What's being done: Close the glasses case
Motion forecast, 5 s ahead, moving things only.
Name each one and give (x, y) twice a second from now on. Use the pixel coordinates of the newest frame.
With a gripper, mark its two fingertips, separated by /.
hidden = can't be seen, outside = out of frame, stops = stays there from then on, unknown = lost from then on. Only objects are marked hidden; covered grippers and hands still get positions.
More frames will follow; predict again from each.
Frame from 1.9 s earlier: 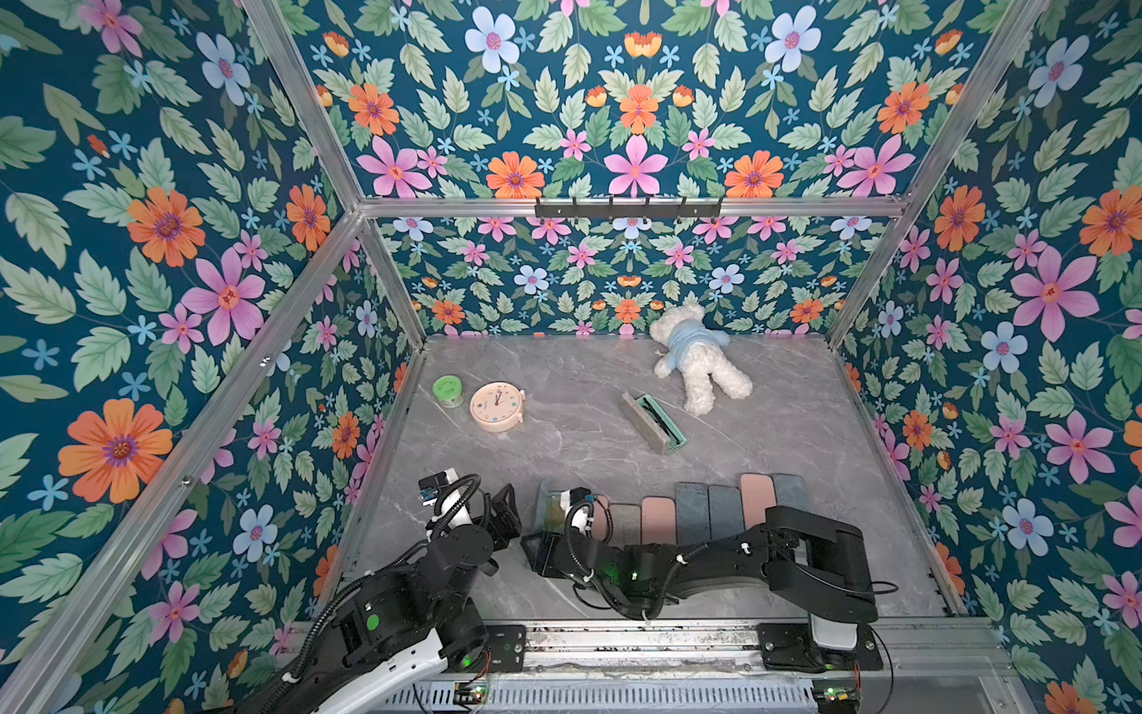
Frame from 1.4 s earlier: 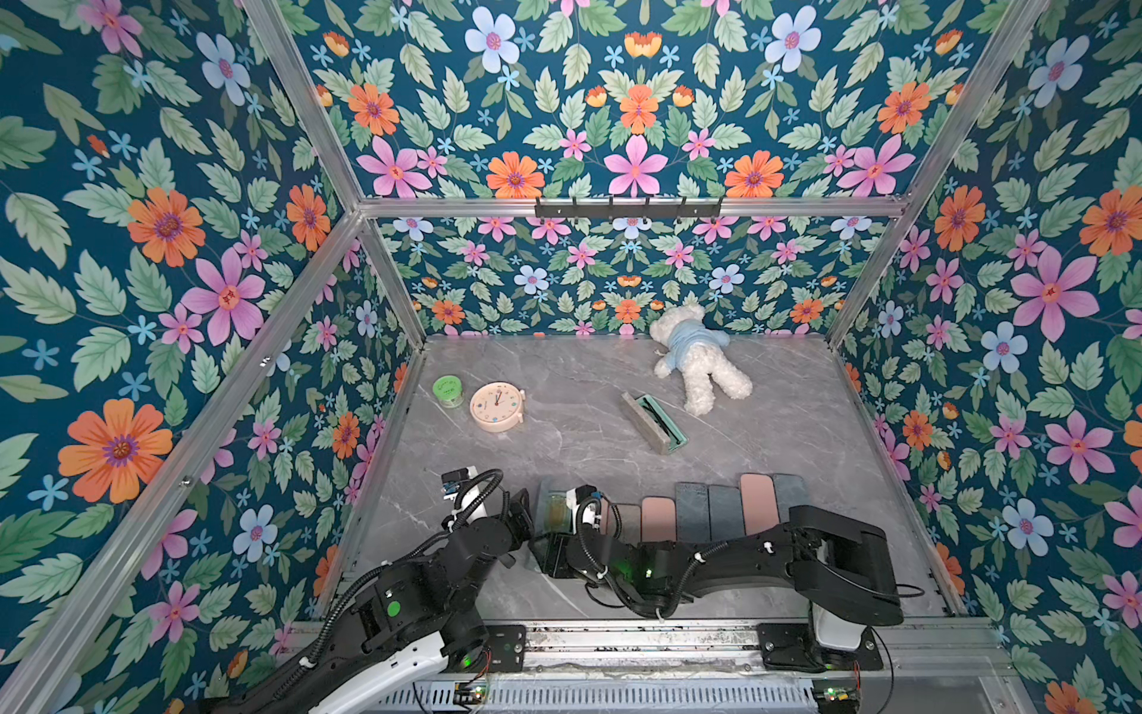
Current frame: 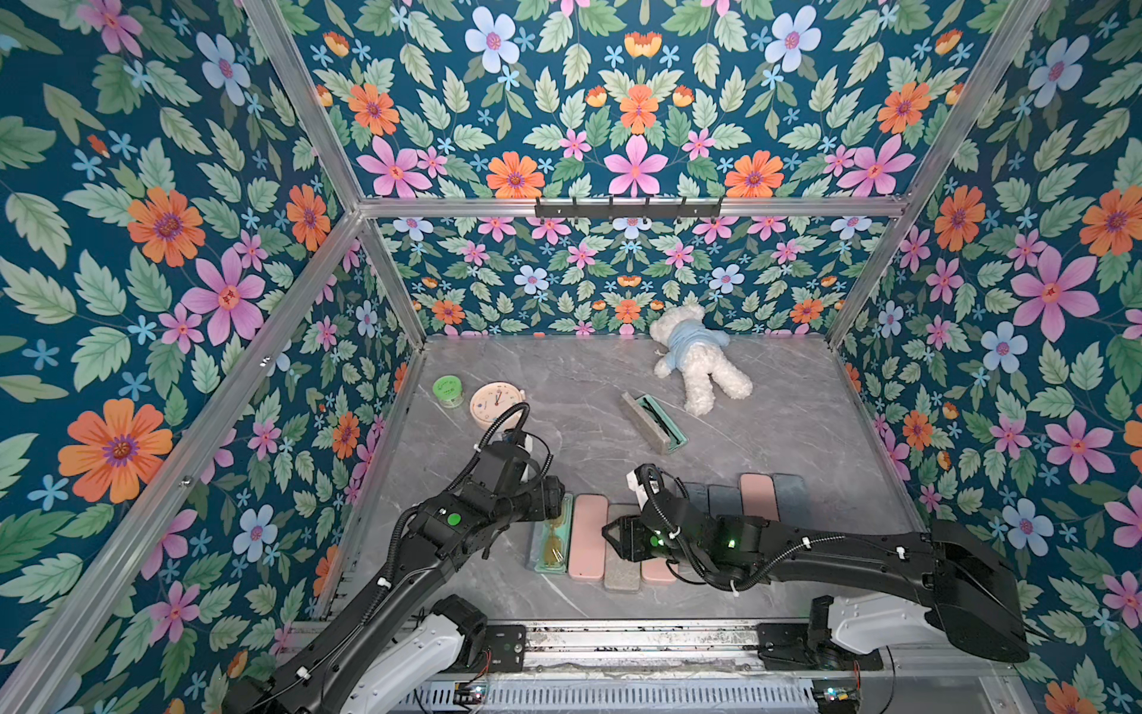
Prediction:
right gripper: (601, 530)/(619, 559) (588, 530)/(606, 555) (578, 530)/(596, 552) (578, 530)/(595, 550) (576, 528)/(591, 548) (573, 527)/(585, 546) stops

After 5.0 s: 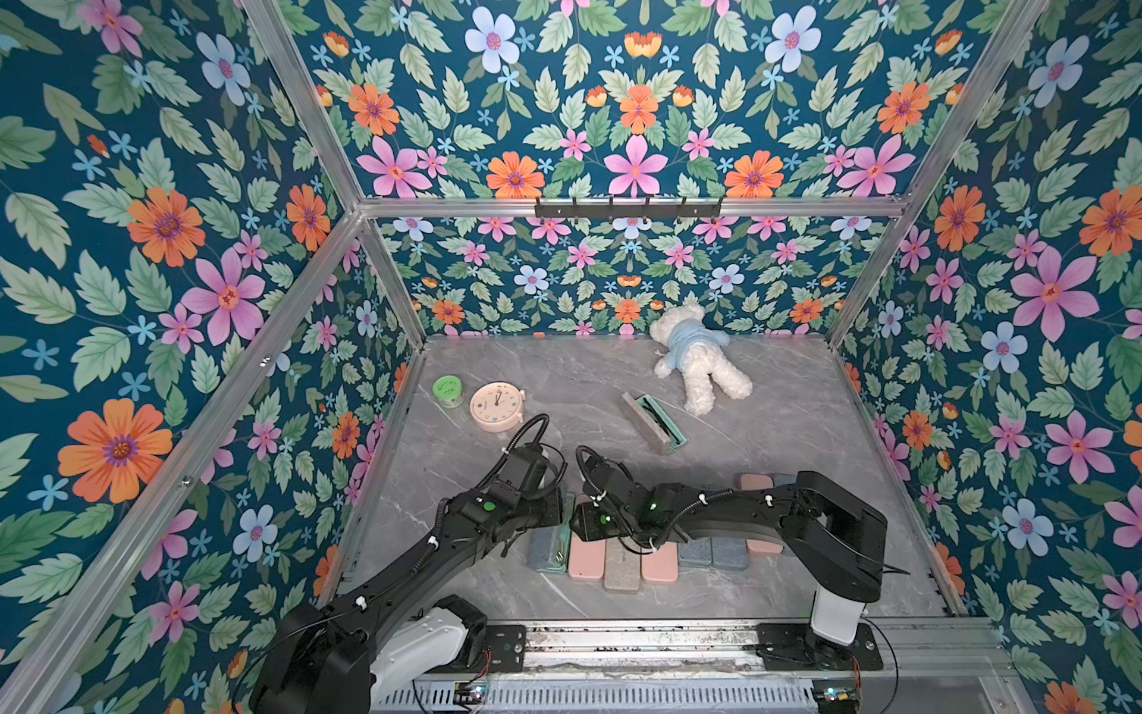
left gripper: (562, 502)/(559, 523) (566, 504)/(563, 527) (567, 505)/(564, 528) (563, 488)/(558, 517) (550, 469)/(546, 507) (551, 465)/(548, 502) (564, 460)/(561, 494) (586, 450)/(582, 481) (601, 439)/(598, 469) (615, 427)/(611, 456) (628, 416)/(623, 442)
right gripper: (571, 521)/(583, 541) (572, 521)/(583, 541) (573, 521)/(585, 542) (595, 484)/(610, 507) (637, 441)/(649, 462) (636, 429)/(647, 453) (638, 425)/(646, 450) (637, 429)/(642, 453) (638, 433)/(636, 456) (646, 433)/(638, 456) (676, 422)/(667, 444)

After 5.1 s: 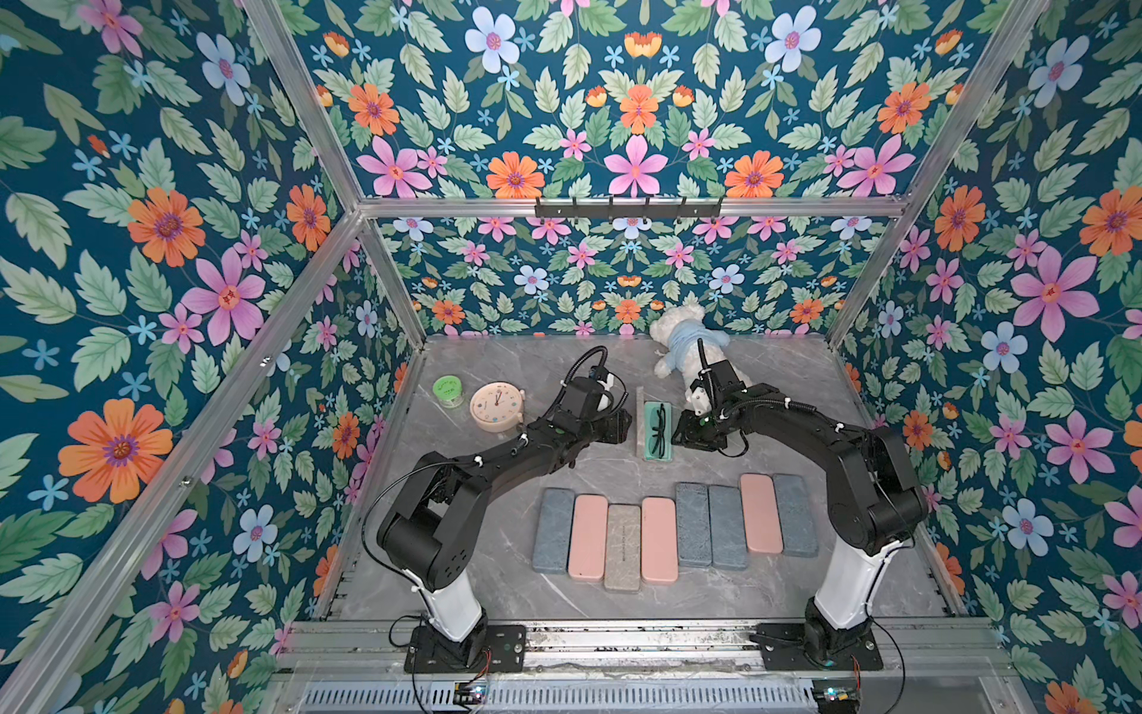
left gripper: (630, 416)/(625, 441) (635, 418)/(630, 443) (641, 423)/(632, 444) (644, 422)/(635, 444) (647, 421)/(638, 444) (651, 421)/(642, 444) (653, 421)/(644, 444) (656, 423)/(646, 444) stops

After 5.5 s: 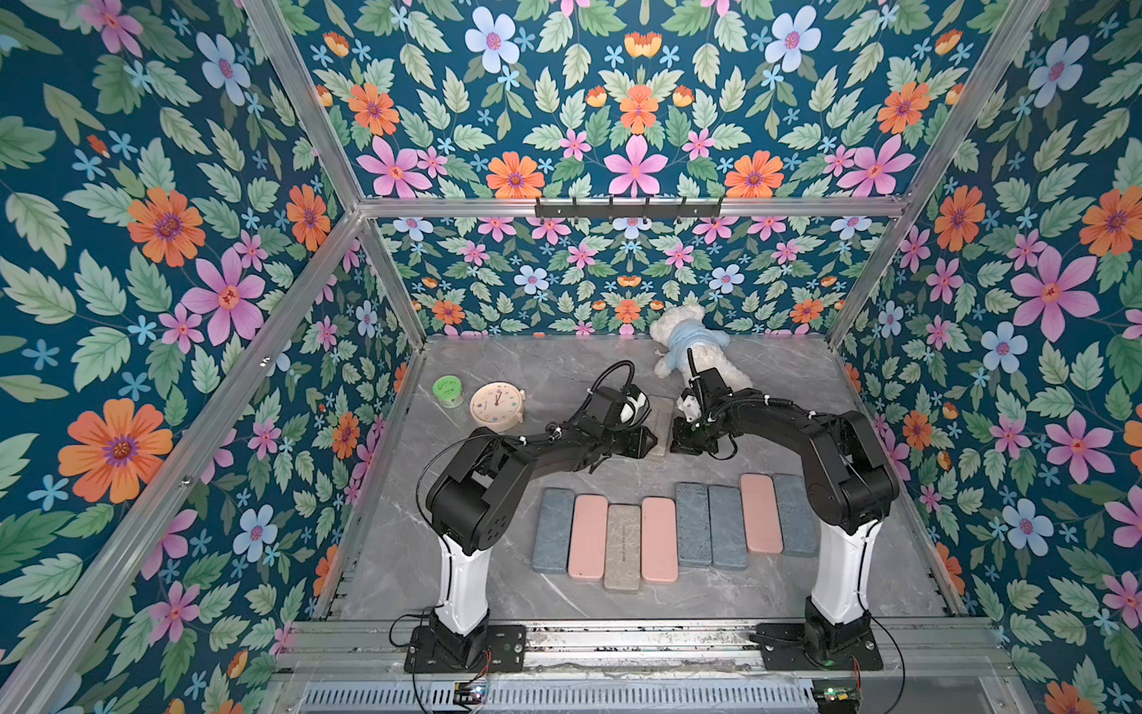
taupe glasses case with mint lining: (657, 427) (656, 427) (655, 427) (655, 427) (654, 426) (650, 427) (633, 439) (603, 451) (579, 474) (554, 497) (533, 516)
left gripper: (657, 437)/(644, 455) (647, 429)/(636, 448) (643, 419)/(634, 438) (671, 404)/(662, 426) (678, 410)/(669, 432) (675, 418)/(666, 439) (657, 430)/(646, 449) (623, 442)/(613, 459) (598, 468)/(583, 480) (572, 493)/(553, 501) (560, 517)/(539, 520)
right gripper: (676, 427)/(673, 450) (676, 424)/(671, 447) (682, 417)/(673, 440) (692, 422)/(707, 441) (707, 431)/(728, 456) (706, 436)/(728, 461) (705, 438)/(728, 461) (704, 439)/(728, 464) stops

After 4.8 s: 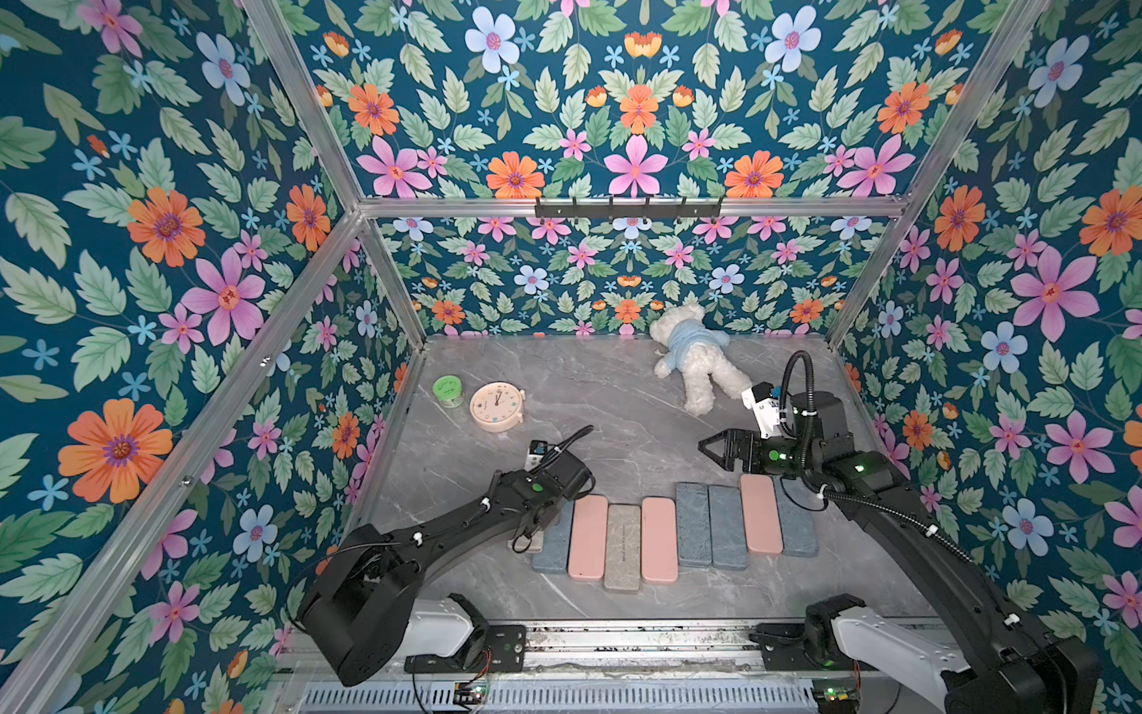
taupe glasses case with mint lining: (539, 511) (527, 522) (519, 529) stops
left gripper: (557, 509)/(535, 514) (563, 523)/(541, 526) (565, 527)/(543, 531) (557, 518)/(537, 528) (537, 498)/(519, 519) (516, 486)/(503, 523) (519, 516)/(503, 537) (521, 485)/(505, 504) (511, 438)/(474, 458) (498, 434)/(431, 453) (499, 435)/(437, 446)
right gripper: (698, 444)/(726, 469) (698, 444)/(727, 470) (698, 444)/(728, 471) (697, 445)/(727, 472) (696, 446)/(726, 473) (696, 446)/(726, 473) (694, 446)/(724, 473) (719, 437)/(742, 461) (773, 427)/(783, 451) (789, 437)/(791, 463) (777, 434)/(770, 463)

